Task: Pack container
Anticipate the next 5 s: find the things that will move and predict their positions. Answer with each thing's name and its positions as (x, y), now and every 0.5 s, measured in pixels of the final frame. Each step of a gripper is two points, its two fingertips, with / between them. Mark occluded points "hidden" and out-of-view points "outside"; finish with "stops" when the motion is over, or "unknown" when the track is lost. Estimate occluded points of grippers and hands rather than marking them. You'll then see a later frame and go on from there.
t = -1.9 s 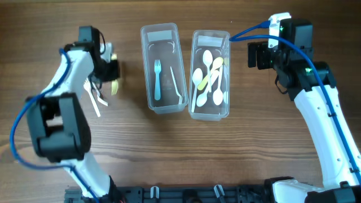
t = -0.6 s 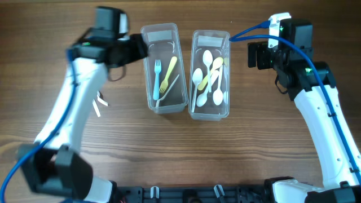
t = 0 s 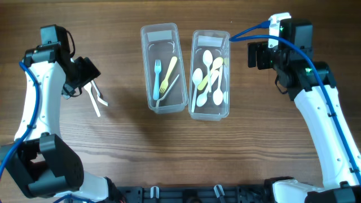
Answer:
white plastic fork: (97, 91) (97, 91) (97, 91) (101, 89) (103, 88) (103, 89) (103, 87) (103, 75) (111, 61) (161, 70) (165, 73)
robot's left gripper: (76, 90)/(96, 75) (77, 95)/(97, 78) (89, 90)/(97, 82) (99, 92)/(107, 84) (103, 87)/(103, 87) (103, 85)/(104, 85) (98, 89)/(108, 79) (109, 84)/(109, 83) (108, 53)/(108, 53) (159, 60)/(160, 60) (127, 64)/(152, 56)

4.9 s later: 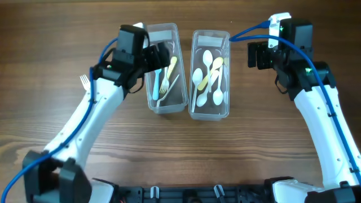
white plastic fork: (91, 95) (91, 95) (91, 95) (91, 95) (93, 92) (97, 81) (129, 65) (167, 64) (164, 71) (161, 77) (161, 77)
robot's left gripper: (143, 58)/(167, 52) (77, 94)/(99, 76) (86, 99)/(99, 86) (90, 94)/(100, 86) (90, 92)/(96, 87) (97, 88)/(97, 88) (130, 57)/(130, 57) (170, 59)/(170, 59) (164, 57)/(164, 57) (152, 53)/(174, 48) (72, 59)/(99, 41)

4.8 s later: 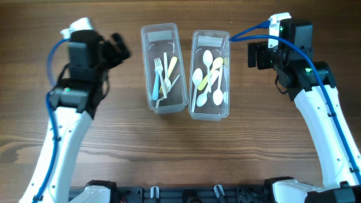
robot's left gripper: (90, 52)/(118, 38) (70, 59)/(97, 41) stops
robot's right gripper: (251, 47)/(284, 42) (251, 47)/(284, 42) (251, 47)/(284, 42) (251, 47)/(284, 42) (258, 43)/(292, 39) (311, 66)/outside (276, 106)/(318, 100) (258, 102)/(290, 98) (254, 104)/(285, 101) stops

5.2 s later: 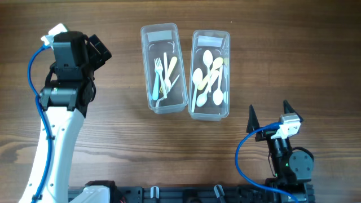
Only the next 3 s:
robot's left gripper: (69, 59)/(96, 42) (13, 104)/(46, 84) (52, 131)/(81, 117) (80, 116)/(105, 106) (86, 118)/(111, 109) (84, 116)/(114, 110) (84, 116)/(114, 110)

